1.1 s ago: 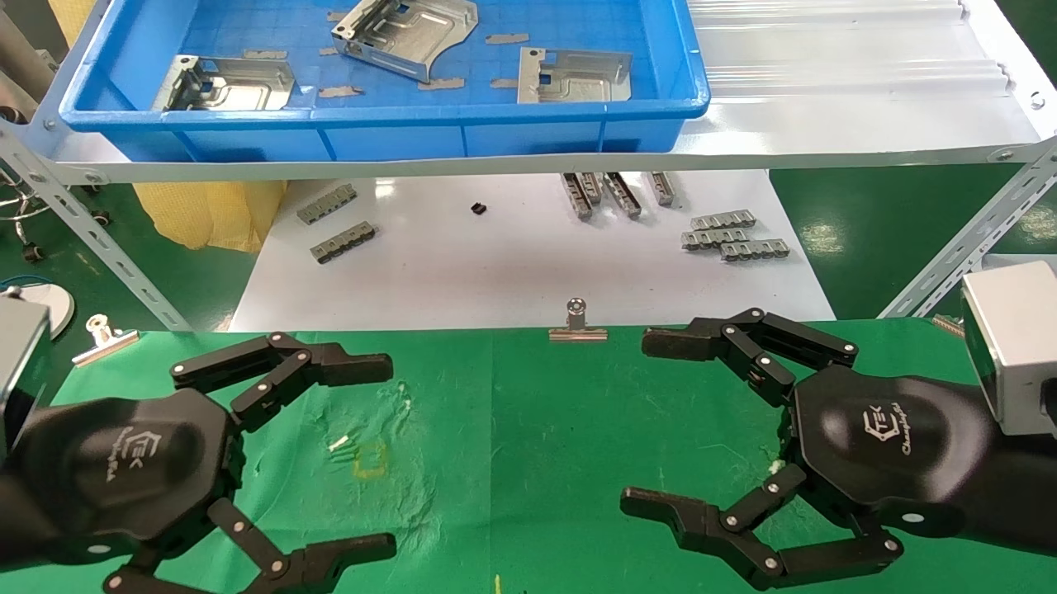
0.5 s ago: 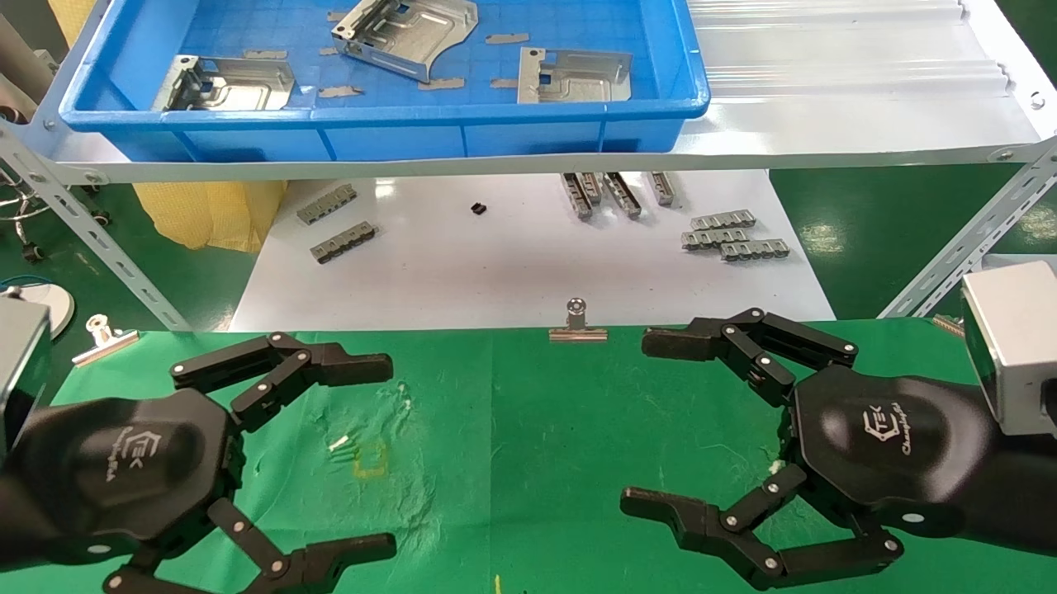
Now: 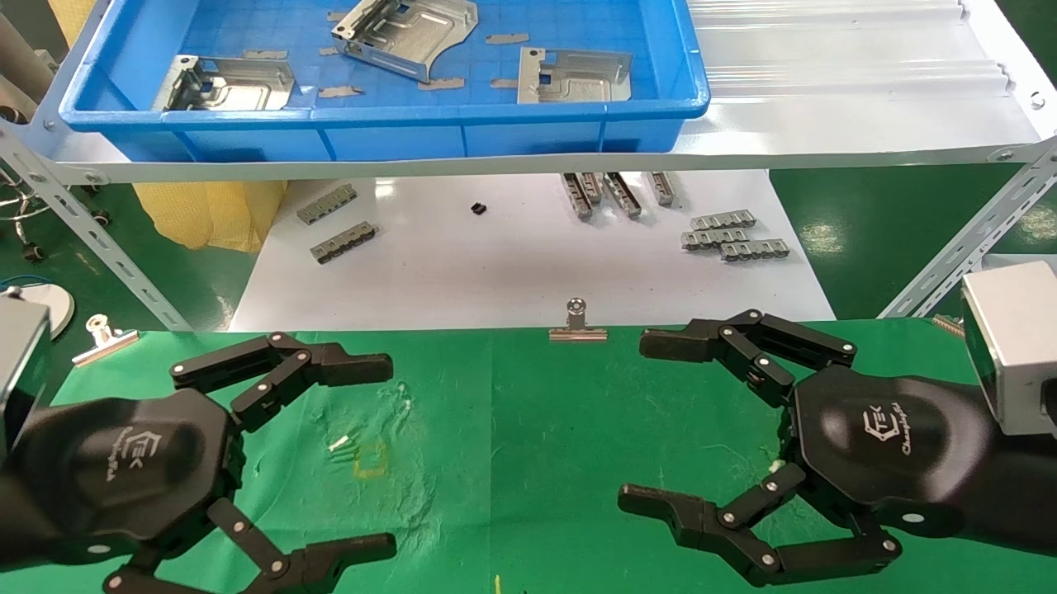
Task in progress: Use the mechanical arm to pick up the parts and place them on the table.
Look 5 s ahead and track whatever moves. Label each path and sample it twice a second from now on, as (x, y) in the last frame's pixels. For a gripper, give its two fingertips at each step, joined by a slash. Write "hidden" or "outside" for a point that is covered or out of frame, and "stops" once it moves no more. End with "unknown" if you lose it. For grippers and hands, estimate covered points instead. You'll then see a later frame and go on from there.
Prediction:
stamped metal bracket with curved cutout: (406, 33) (406, 33) (406, 33) (406, 33) (406, 33) (406, 33) (406, 33) (407, 30) (408, 15) (410, 0) (437, 143)
robot's left gripper: (391, 523)/(387, 376) (391, 523)/(387, 376) (391, 523)/(387, 376) (394, 478)/(385, 339) (429, 125)/(386, 46) outside (407, 20)/outside (408, 17)/outside outside outside (421, 57)/(416, 43)
robot's right gripper: (631, 497)/(640, 342) (619, 476)/(628, 354) (607, 438)/(612, 381) (605, 416)/(606, 401) (605, 412)/(606, 404) (605, 412)/(606, 404) (605, 421)/(608, 396) (610, 453)/(617, 370) (625, 488)/(634, 347) (633, 500)/(641, 340) (633, 500)/(642, 340)

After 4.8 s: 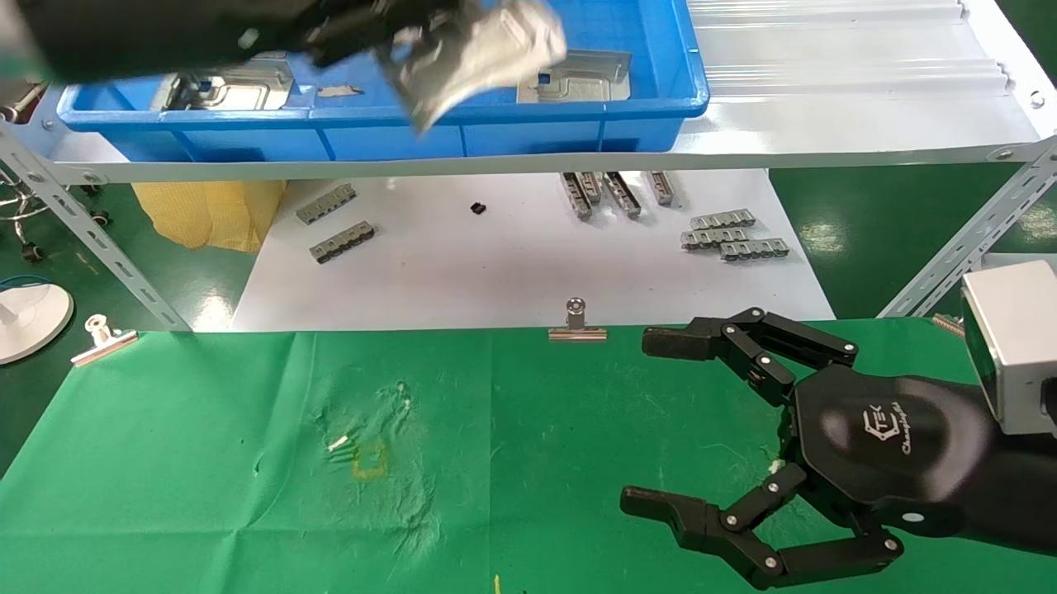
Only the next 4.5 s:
stamped metal bracket with curved cutout: (469, 54) (389, 275) (364, 434) (376, 457) (378, 449) stops
robot's left gripper: outside (385, 211)/(383, 197) (384, 415)/(385, 403) (394, 419)/(395, 407) (394, 434)/(392, 403) (387, 443)/(376, 385) (390, 433)/(374, 356) (391, 423)/(373, 336) (391, 439)/(375, 334) (390, 500)/(384, 364)

